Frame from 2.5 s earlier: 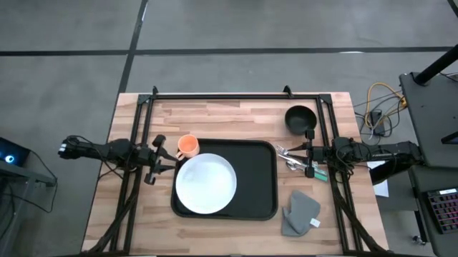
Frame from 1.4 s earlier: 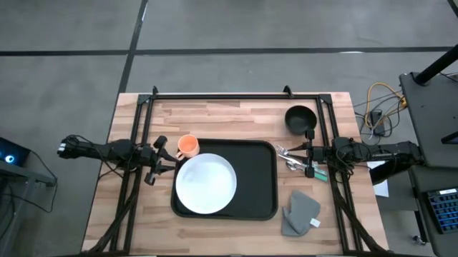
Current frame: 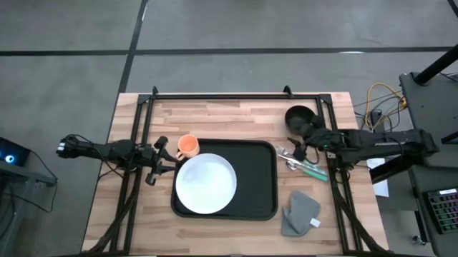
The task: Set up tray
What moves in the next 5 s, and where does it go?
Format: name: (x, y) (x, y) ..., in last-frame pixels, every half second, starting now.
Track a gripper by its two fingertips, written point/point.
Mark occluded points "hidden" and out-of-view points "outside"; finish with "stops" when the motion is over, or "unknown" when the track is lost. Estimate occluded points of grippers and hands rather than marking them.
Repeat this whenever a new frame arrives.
black bowl: (301, 120) (301, 120) (301, 120) (301, 119) (294, 115) (277, 114) (252, 135) (227, 160) (213, 176) (205, 183) (205, 182)
robot's right gripper: (288, 138)/(293, 128) (286, 132)/(292, 124) (287, 134)/(293, 127) (289, 130)/(293, 125) (289, 126)/(289, 126) (273, 129)/(273, 129) (258, 152)/(258, 152) (238, 178)/(238, 178) (220, 188)/(220, 188) (218, 195)/(218, 195) (218, 195)/(218, 195)

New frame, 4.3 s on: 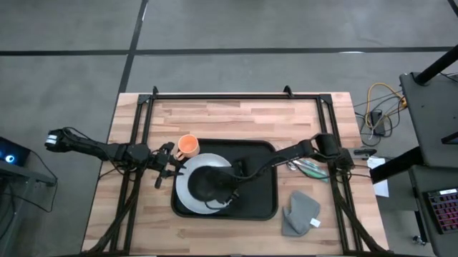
robot's right gripper: (218, 196)/(218, 196) (219, 196)/(219, 196) (217, 195)/(216, 194) (221, 193)/(217, 188) (236, 190)/(232, 182) (266, 190)/(263, 183) (280, 194)/(278, 187) (287, 210)/(286, 203) (288, 217)/(288, 208) (291, 224)/(291, 215) (292, 225)/(292, 222)

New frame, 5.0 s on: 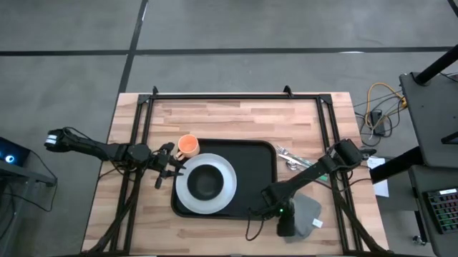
gray cloth napkin: (301, 216) (288, 223) (274, 226) (261, 215) (259, 200) (258, 189) (260, 185) (260, 185) (260, 183) stops
robot's right gripper: (292, 225)/(292, 222) (281, 232)/(281, 232) (263, 230)/(263, 230) (256, 206)/(256, 206) (256, 184)/(256, 184) (261, 173)/(261, 173) (264, 170)/(264, 170) (267, 173)/(267, 173) (265, 172)/(267, 168) (262, 170)/(267, 162) (266, 177)/(266, 167)

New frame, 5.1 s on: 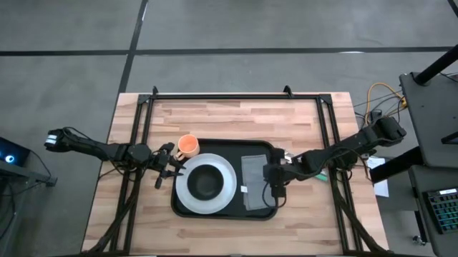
robot's right gripper: (264, 179)/(264, 168) (257, 187)/(256, 176) (256, 186)/(256, 177) (253, 186)/(253, 176) (250, 181)/(251, 171) (260, 178)/(261, 168) (270, 172)/(272, 162) (279, 170)/(282, 161) (282, 169)/(285, 160) (285, 169)/(290, 161) (291, 164)/(297, 158)

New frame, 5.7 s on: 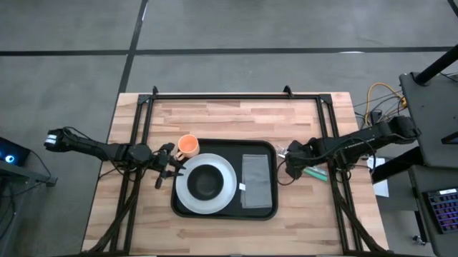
fork with patterned handle: (297, 157) (297, 157) (297, 157) (297, 157) (297, 157) (300, 154) (293, 149) (289, 163) (277, 175) (260, 184) (254, 188)
utensil with green handle: (306, 171) (306, 171) (306, 171) (306, 171) (306, 171) (301, 179) stops
robot's right gripper: (296, 162)/(299, 158) (292, 156)/(295, 152) (292, 157)/(295, 153) (290, 156)/(293, 152) (290, 154)/(291, 152) (293, 149)/(293, 149) (288, 142)/(288, 142) (284, 155)/(284, 155) (277, 166)/(277, 166) (256, 171)/(256, 171) (251, 176)/(251, 176)

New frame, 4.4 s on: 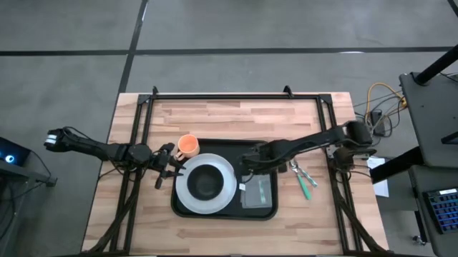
robot's right gripper: (258, 171)/(258, 171) (252, 176)/(252, 176) (255, 173)/(255, 173) (257, 174)/(258, 174) (256, 175)/(256, 175) (253, 176)/(256, 176) (252, 178)/(257, 178) (253, 177)/(256, 176) (254, 173)/(258, 173) (252, 166)/(256, 164) (257, 159)/(261, 157)

